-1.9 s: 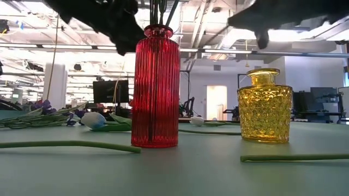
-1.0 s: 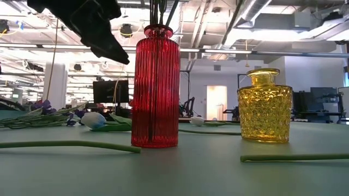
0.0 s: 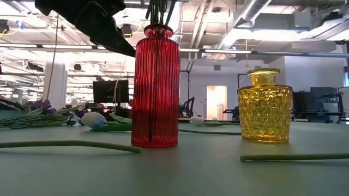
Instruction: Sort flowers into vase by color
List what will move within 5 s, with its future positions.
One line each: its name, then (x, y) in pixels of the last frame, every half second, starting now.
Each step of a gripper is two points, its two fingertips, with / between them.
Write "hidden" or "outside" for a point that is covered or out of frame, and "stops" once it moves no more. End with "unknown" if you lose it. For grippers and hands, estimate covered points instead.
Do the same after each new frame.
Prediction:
red ribbed glass vase: (156, 89) (156, 89) (156, 89) (156, 89) (161, 89) (164, 89) stops
purple flower sprig: (151, 8) (156, 13) (157, 19) (159, 24) (161, 30) (164, 35) (165, 41) (165, 45) stops
dark purple tulip: (161, 38) (160, 38) (160, 38) (159, 38) (162, 38) (166, 38) stops
robot's left gripper: (138, 55)/(135, 53) (138, 55)/(135, 54) (137, 55)/(134, 53) (137, 55)/(133, 52) (137, 54)/(132, 51) (137, 54)/(133, 50) (137, 54)/(132, 51) (137, 54)/(132, 51) (137, 54)/(132, 51) (137, 54)/(132, 52) (131, 60)/(126, 58)

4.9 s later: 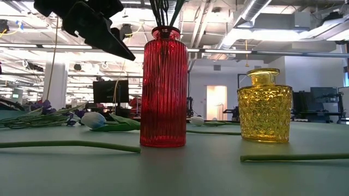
purple flower bunch: (41, 117) (41, 117) (41, 117) (41, 117) (41, 117) (41, 117) (41, 117) (41, 117) (52, 101) (79, 61) (105, 21)
robot's left gripper: (134, 58)/(128, 56) (125, 56)/(120, 53) (113, 67)/(107, 64) (106, 71)/(100, 69) (106, 72)/(100, 69) (90, 74)/(87, 74) (32, 95)/(36, 93) (17, 114)/(25, 114) (13, 131)/(22, 131) (66, 111)/(67, 111) (126, 20)/(127, 20)
robot's right gripper: outside outside outside outside outside outside outside/(272, 1) (292, 9)/(285, 16) (306, 15)/(295, 23) (305, 14)/(293, 23) (294, 7)/(284, 19)

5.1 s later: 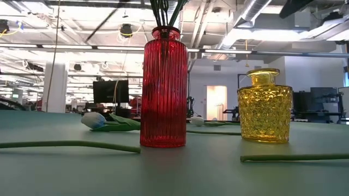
purple flower bunch: (111, 13) hidden hidden hidden hidden (162, 5) (162, 11) (164, 16) (165, 19) (166, 22) (167, 25)
robot's right gripper: (293, 5)/(282, 17) (288, 3)/(277, 16) outside/(276, 14) (287, 3)/(276, 16) outside/(266, 1) outside/(232, 5) (216, 14)/(208, 33) (188, 20)/(187, 39) (188, 18)/(187, 38) stops

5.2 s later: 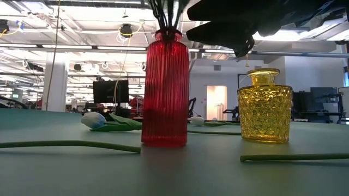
red ribbed glass vase: (166, 91) (162, 89) (163, 88) (170, 87) (177, 87) (179, 86) (180, 86) (181, 87) (182, 87) (186, 90) (192, 90)
purple flower bunch: (166, 27) (165, 38) (165, 46) (170, 51) (176, 56) (176, 57) (176, 58) (177, 59) (179, 58) (185, 54) (191, 52)
purple flower sprig: (167, 48) (164, 46) (166, 46) (170, 47) (174, 49) (175, 49) (176, 49) (177, 49) (179, 49) (185, 49) (191, 48)
dark purple tulip: (171, 40) (168, 38) (169, 37) (172, 38) (174, 39) (174, 39) (176, 39) (177, 39) (178, 39) (182, 40) (187, 38)
robot's left gripper: outside outside outside outside outside (171, 6)/outside outside (180, 11)/outside (168, 16)/outside (156, 16)/outside outside
robot's right gripper: (188, 16)/(187, 38) (188, 16)/(187, 38) (187, 17)/(186, 39) (187, 17)/(186, 39) (187, 17)/(186, 39) (187, 18)/(187, 39) (188, 21)/(187, 41) (210, 19)/(203, 39) (238, 14)/(227, 34) (262, 28)/(245, 49) (276, 31)/(255, 55)

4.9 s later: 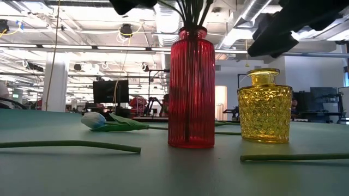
red ribbed glass vase: (192, 90) (192, 90) (153, 90) (145, 100) (136, 112) (143, 121) stops
purple flower bunch: (191, 52) (191, 52) (123, 35) (94, 35) (51, 66) (49, 110) stops
purple flower sprig: (191, 48) (191, 48) (122, 34) (94, 34) (47, 64) (41, 111) stops
dark purple tulip: (187, 38) (188, 38) (104, 24) (61, 64) (32, 108) (39, 120) stops
robot's left gripper: outside outside outside outside outside (66, 44)/(53, 41) (60, 80)/(47, 80) (72, 88)/(56, 91) (72, 89)/(46, 93) (59, 86)/(29, 91) (68, 73)/(35, 79)
robot's right gripper: (271, 33)/(252, 55) (318, 12)/(289, 46) outside outside outside/(340, 21) (221, 8)/(221, 34) (183, 5)/(186, 31) (142, 47)/(154, 61) (136, 68)/(150, 80) (137, 76)/(154, 89) (129, 80)/(149, 93)

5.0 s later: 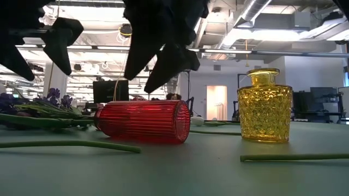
red ribbed glass vase: (143, 121) (141, 121) (139, 121) (138, 121) (138, 121) (138, 121) (130, 121) (123, 121) (122, 121) stops
purple flower bunch: (49, 110) (48, 110) (46, 111) (45, 112) (42, 112) (40, 112) (35, 112) (32, 113) (31, 113) (30, 108) (30, 103)
purple flower sprig: (41, 111) (40, 111) (38, 112) (37, 113) (35, 113) (34, 113) (30, 113) (27, 114) (27, 115) (26, 110) (26, 106)
dark purple tulip: (39, 120) (38, 121) (36, 122) (35, 123) (33, 122) (30, 122) (28, 123) (26, 123) (25, 123) (23, 120) (24, 117)
robot's left gripper: (68, 73)/(35, 79) (71, 71)/(39, 77) (78, 108)/(51, 120) (76, 124)/(53, 131) (74, 125)/(63, 128) (73, 125)/(71, 125) (84, 108)/(65, 115) (72, 119)/(44, 126) (70, 127)/(44, 134) (64, 129)/(63, 129) (73, 123)/(71, 123)
robot's right gripper: (129, 80)/(149, 93) (133, 111)/(154, 117) (134, 120)/(155, 125) (130, 119)/(151, 124) (127, 118)/(148, 122) (124, 117)/(144, 120) (116, 114)/(137, 119) (118, 115)/(138, 120) (112, 112)/(133, 118) (109, 110)/(130, 117) (110, 109)/(131, 119)

